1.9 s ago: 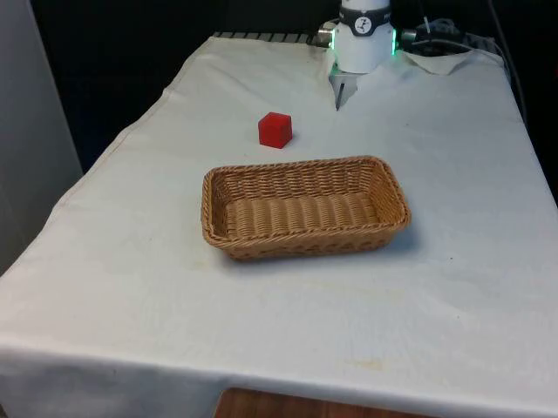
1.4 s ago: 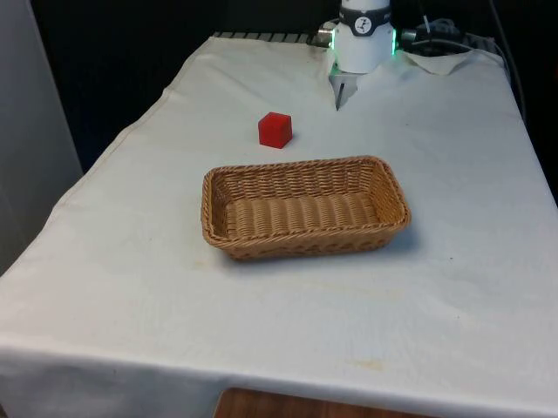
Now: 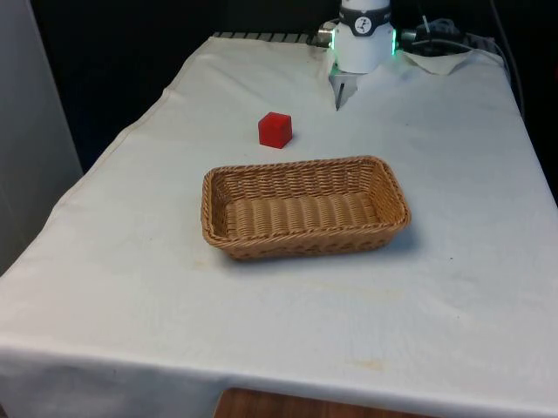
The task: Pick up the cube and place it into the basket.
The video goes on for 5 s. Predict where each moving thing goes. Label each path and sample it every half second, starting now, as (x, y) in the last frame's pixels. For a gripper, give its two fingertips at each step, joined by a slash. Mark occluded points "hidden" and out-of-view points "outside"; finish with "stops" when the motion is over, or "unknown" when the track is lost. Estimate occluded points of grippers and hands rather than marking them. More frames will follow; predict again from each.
black two-finger gripper: outside outside outside outside outside outside (286, 6)/(342, 17) (276, 13)/(331, 19) (268, 21)/(321, 25) (265, 28)/(317, 32) (265, 36)/(316, 41)

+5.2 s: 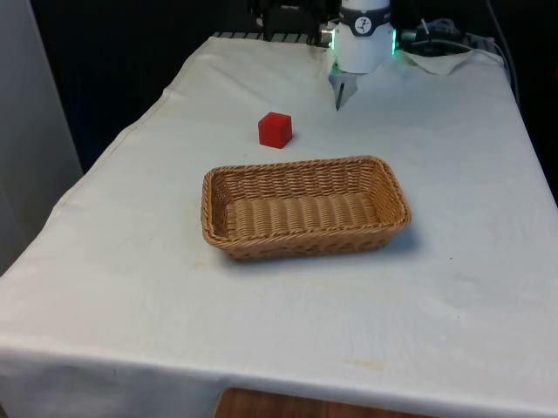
black two-finger gripper: (266, 40)/(316, 44) (262, 49)/(311, 54) (258, 58)/(306, 64) (255, 69)/(303, 76) (252, 80)/(299, 87) (250, 92)/(295, 101) (249, 99)/(293, 109) (252, 102)/(297, 112) (256, 108)/(300, 118) (258, 116)/(302, 126) (260, 123)/(303, 134)

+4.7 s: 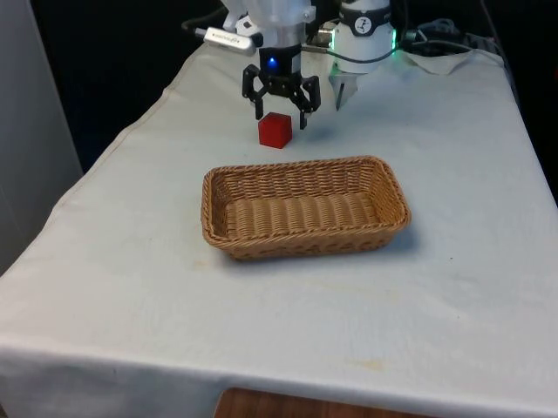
red cube: (275, 130) (275, 130) (277, 131) (280, 130) (280, 119) (281, 101) (281, 82) (280, 62) (282, 44) (286, 28) (290, 18)
black two-finger gripper: (259, 119)/(303, 130) (261, 126)/(304, 137) (264, 132)/(301, 141) (267, 134)/(296, 141) (267, 123)/(296, 130) (266, 106)/(297, 112) (266, 88)/(298, 93) (265, 69)/(297, 73) (267, 51)/(300, 54) (269, 36)/(304, 38) (274, 26)/(309, 28)

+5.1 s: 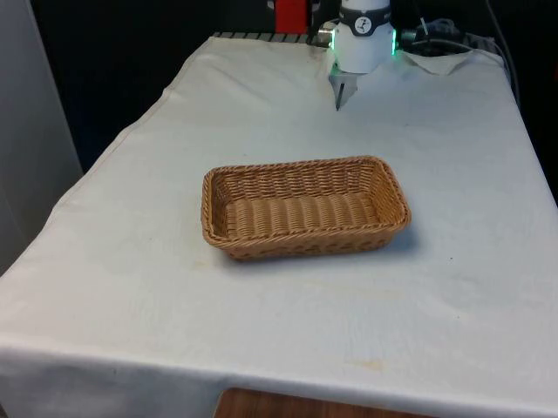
red cube: (291, 16) (293, 21) (294, 26) (294, 35) (297, 49) (301, 61) (306, 73) (311, 84) (316, 98) (319, 120) (322, 144)
black two-finger gripper: (275, 24)/(310, 26) (276, 30)/(311, 32) (277, 35)/(313, 38) (276, 44)/(313, 47) (278, 58)/(315, 62) (282, 71)/(321, 74) (285, 83)/(325, 86) (289, 95)/(330, 98) (293, 109)/(335, 112) (297, 131)/(338, 134) (300, 155)/(341, 158)

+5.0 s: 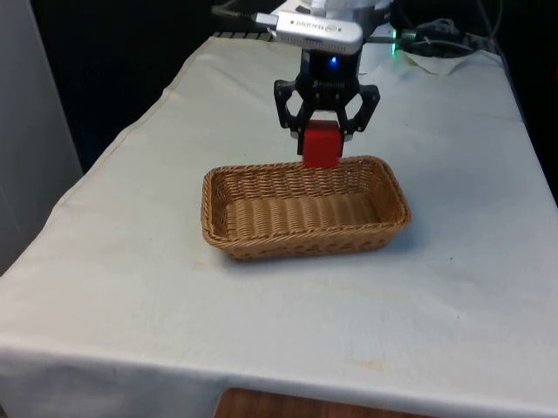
red cube: (322, 144) (323, 167) (325, 186) (326, 199) (326, 207) stops
black two-finger gripper: (300, 155)/(341, 158) (303, 178)/(342, 179) (304, 198)/(344, 199) (303, 210)/(347, 211) (301, 213)/(352, 214) (296, 203)/(357, 204) (298, 187)/(362, 187) (301, 167)/(365, 166) (304, 146)/(368, 144) (308, 127)/(372, 124) (312, 114)/(374, 110)

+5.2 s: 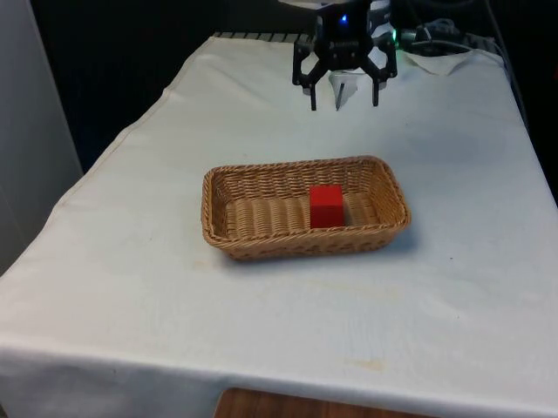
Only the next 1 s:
black two-finger gripper: (314, 111)/(375, 106) (320, 101)/(380, 96) (332, 96)/(391, 88)

